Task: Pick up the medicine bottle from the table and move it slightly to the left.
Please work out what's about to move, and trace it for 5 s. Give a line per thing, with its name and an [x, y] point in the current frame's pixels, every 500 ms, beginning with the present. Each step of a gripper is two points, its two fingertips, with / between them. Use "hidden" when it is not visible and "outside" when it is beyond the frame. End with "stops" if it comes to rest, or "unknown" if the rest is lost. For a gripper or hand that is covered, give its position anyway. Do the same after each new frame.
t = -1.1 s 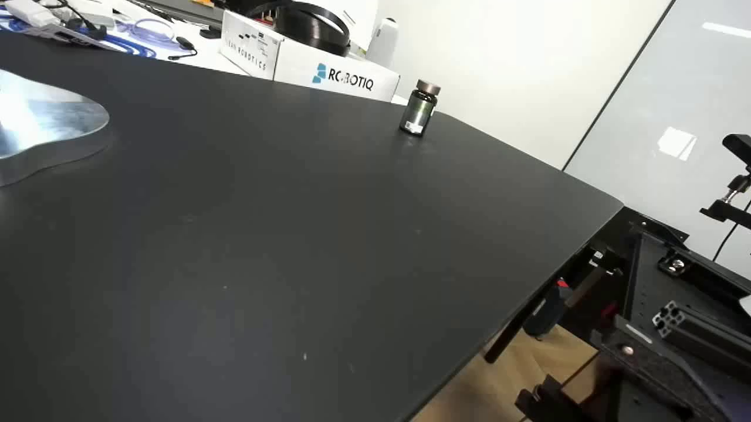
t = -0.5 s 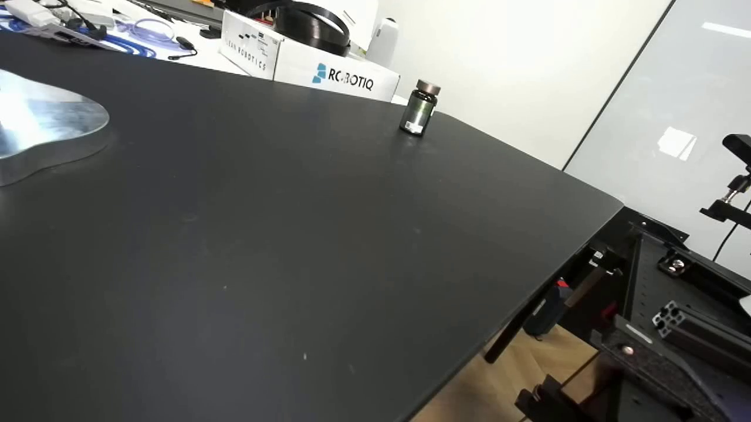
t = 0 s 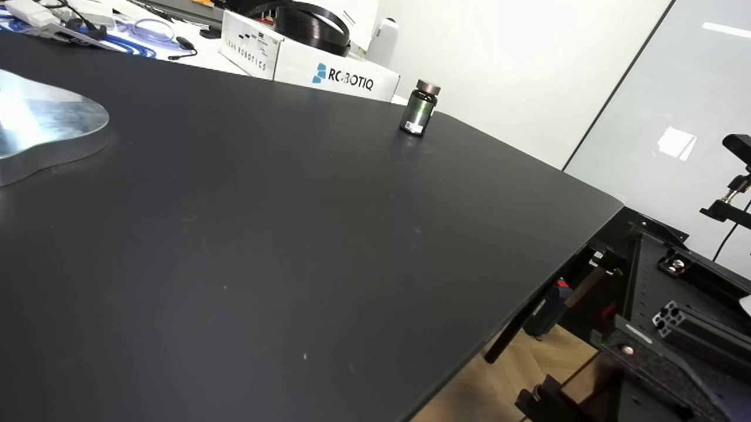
dark medicine bottle with green label: [419, 108] [419, 108] [419, 108] [419, 108] [419, 108] [419, 108] [419, 108] [419, 108] [419, 108] [421, 105] [441, 86]
gripper: outside outside outside outside outside [473, 8]/outside [448, 48]/[422, 37] [444, 71]/[418, 64] [445, 86]/[419, 79] [438, 93]/[419, 89] [453, 68]/[436, 62]

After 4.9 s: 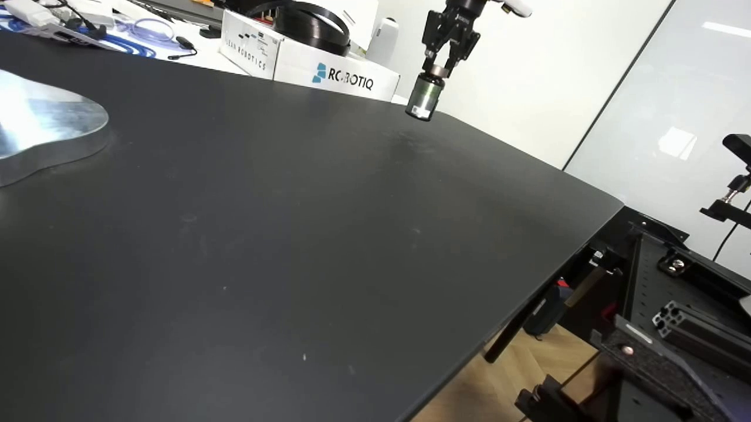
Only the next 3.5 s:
dark medicine bottle with green label: [427, 93] [478, 67] [522, 80] [526, 102] [502, 129] [483, 153] [479, 160] [476, 168]
gripper: [443, 77]/[426, 72] [493, 45]/[480, 38] [553, 52]/[549, 45] [540, 70]/[544, 67] [510, 88]/[517, 90] [496, 120]/[503, 126] [490, 136]/[495, 144] [508, 94]/[522, 96]

